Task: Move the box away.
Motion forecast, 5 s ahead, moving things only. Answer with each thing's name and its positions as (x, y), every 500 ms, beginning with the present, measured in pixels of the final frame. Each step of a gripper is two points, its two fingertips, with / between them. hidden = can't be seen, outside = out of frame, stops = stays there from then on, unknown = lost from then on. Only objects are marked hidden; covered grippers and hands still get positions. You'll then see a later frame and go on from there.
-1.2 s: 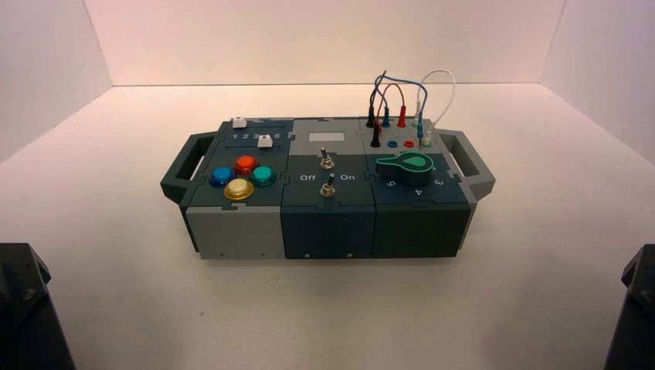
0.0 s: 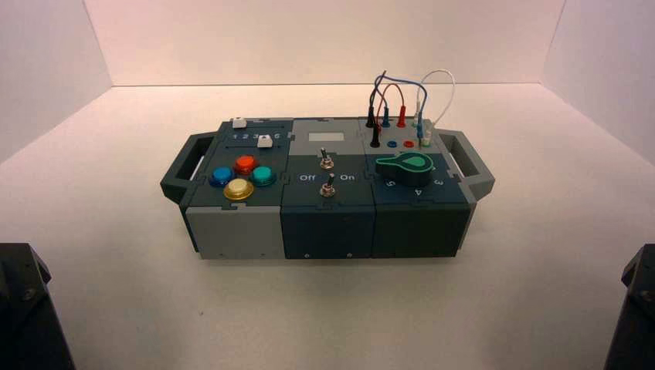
control box with buttons and wires: (327, 188) (327, 188) (327, 188) (327, 188) (327, 188) (327, 188) (327, 188) (327, 188) (327, 186) (326, 178) (324, 166)
robot's left gripper: outside (118, 17)/(118, 17) (246, 85)/(246, 85) (240, 128)/(240, 128) (230, 166)/(230, 166) (230, 187)/(230, 187) (219, 220)/(219, 220) (233, 234)/(233, 234) (235, 234)/(235, 234) (240, 222)/(240, 222) (242, 211)/(243, 211)
robot's right gripper: outside (491, 15)/(492, 15) (440, 102)/(441, 103) (448, 164)/(448, 164) (448, 186)/(448, 186) (440, 205)/(441, 205) (438, 216)/(439, 216) (432, 213)/(433, 213) (438, 242)/(438, 242) (424, 227)/(425, 227) (409, 222)/(409, 222)

